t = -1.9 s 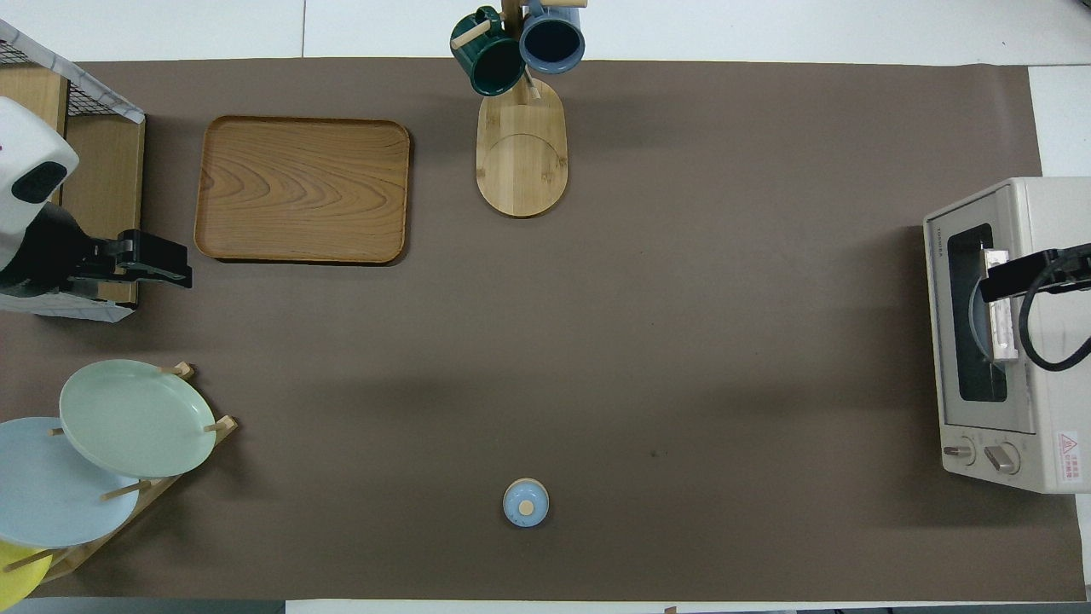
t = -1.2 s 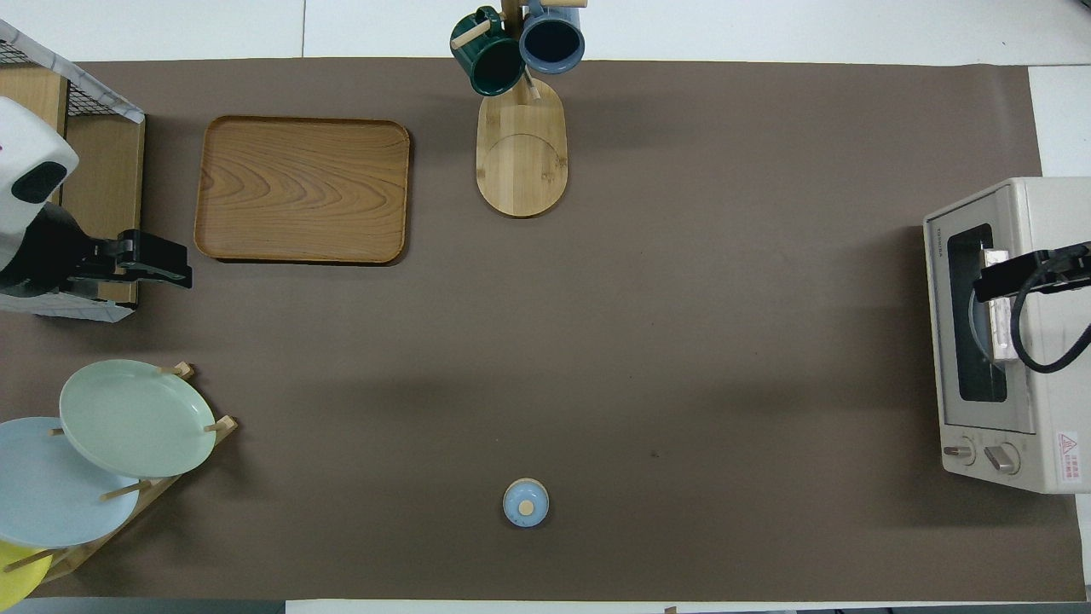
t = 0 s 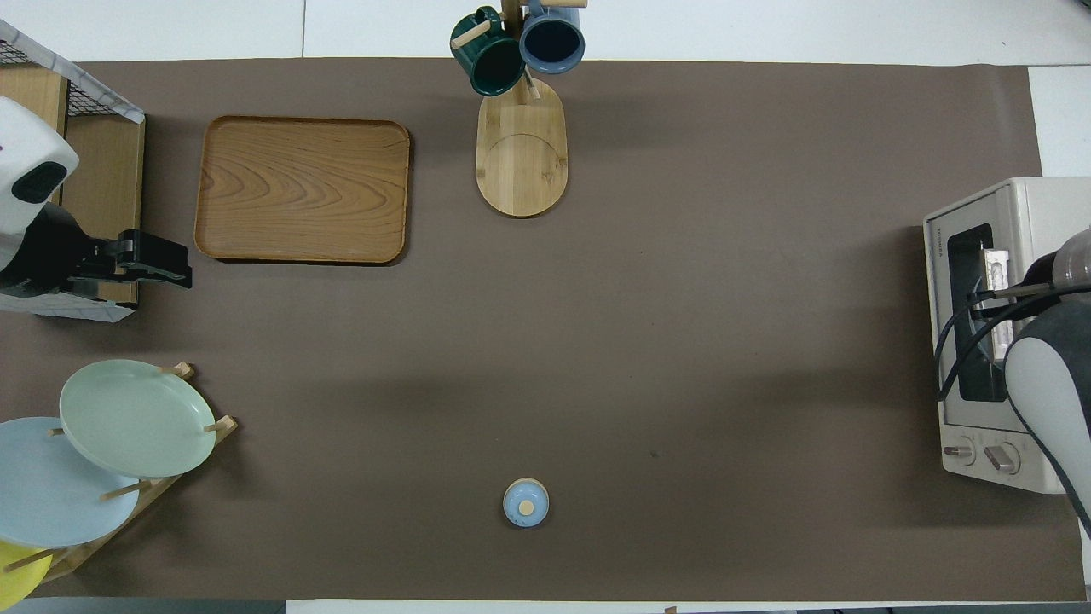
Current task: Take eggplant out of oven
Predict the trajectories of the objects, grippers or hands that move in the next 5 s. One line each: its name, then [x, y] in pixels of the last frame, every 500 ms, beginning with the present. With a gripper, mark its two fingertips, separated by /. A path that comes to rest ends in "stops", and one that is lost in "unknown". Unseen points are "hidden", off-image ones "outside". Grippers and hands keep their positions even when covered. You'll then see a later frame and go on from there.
toaster oven door: [977, 312] [977, 312] [977, 312] [929, 316] [897, 318] [885, 320] stops
robot's right gripper: [993, 313]/[993, 313] [1006, 315]/[1005, 315] [1002, 317]/[1001, 317] [867, 303]/[867, 303] [830, 305]/[829, 305] [819, 310]/[818, 310] [829, 297]/[805, 300] [901, 307]/[855, 308] [908, 318]/[883, 320] [869, 318]/[868, 319] [692, 335]/[691, 336]

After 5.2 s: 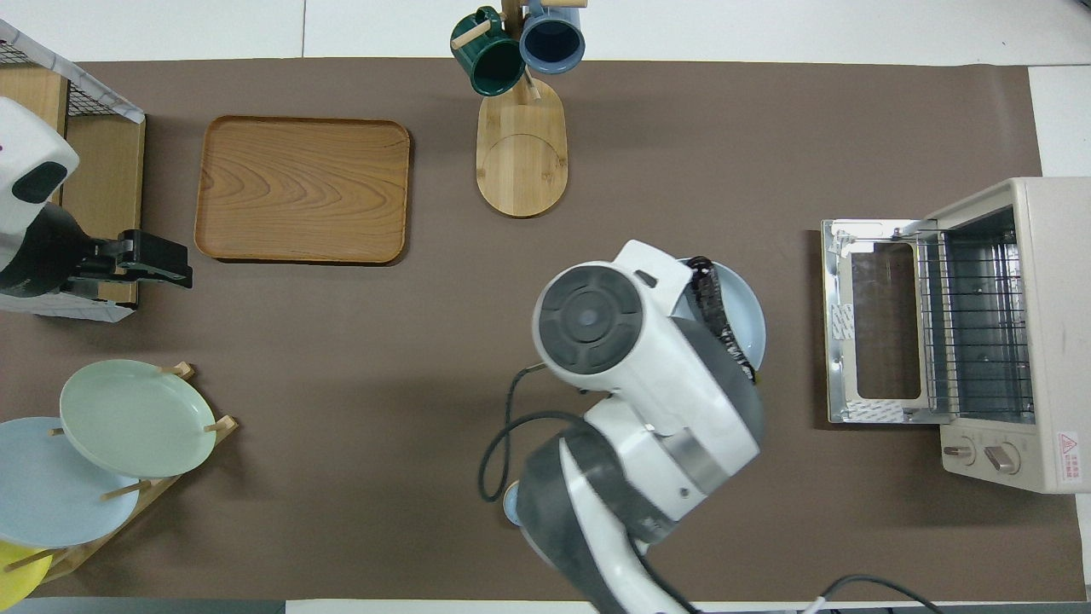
toaster oven door: [881, 321] [881, 321] [881, 321] [881, 321] [881, 321] [881, 321] [881, 321] [881, 321] [891, 319] [928, 316] [971, 314]
light blue plate: [699, 326] [569, 344] [537, 351] stops
dark purple eggplant: [719, 317] [591, 338] [558, 346] [551, 351] stops
robot's left gripper: [180, 274]/[91, 285] [180, 274]/[91, 285] [180, 274]/[91, 285] [180, 274]/[91, 285] [180, 274]/[91, 285] [203, 272]/[114, 279] [322, 279]/[240, 287] [476, 308]/[404, 318] [561, 333]/[496, 344] [578, 340]/[521, 350] [562, 341]/[536, 346]
robot's right gripper: [597, 360]/[595, 360] [485, 362]/[484, 362] [479, 377]/[477, 378] [481, 364]/[454, 371] [625, 299]/[594, 310] [776, 291]/[776, 291] [803, 309]/[802, 309] [815, 309]/[815, 309] [820, 309]/[820, 309] [904, 298]/[903, 299] [1006, 314]/[1006, 314]

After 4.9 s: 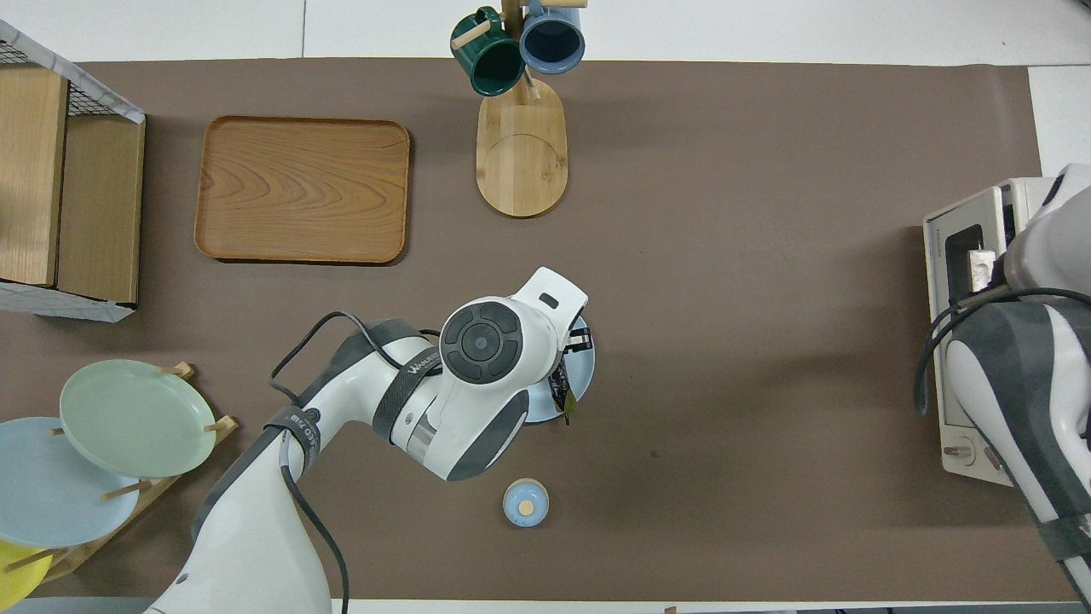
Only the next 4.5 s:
light blue plate: [530, 356] [530, 356] [522, 333] stops
dark purple eggplant: [549, 353] [549, 353] [522, 325] [497, 306] [359, 223] [312, 185] stops
robot's left gripper: [563, 341]/[535, 346] [557, 338]/[534, 343] [522, 310]/[503, 315] [492, 285]/[473, 290] [348, 200]/[328, 206] [304, 168]/[285, 171] [307, 167]/[282, 168] [284, 143]/[221, 152] [216, 169]/[137, 180] [203, 281]/[119, 289]
robot's right gripper: [991, 302]/[990, 303] [1051, 309]/[1045, 311] [1041, 293]/[977, 305] [1047, 285]/[959, 298] [1057, 289]/[967, 299] [1084, 283]/[992, 287] [1089, 282]/[996, 286] outside/[999, 275] stops

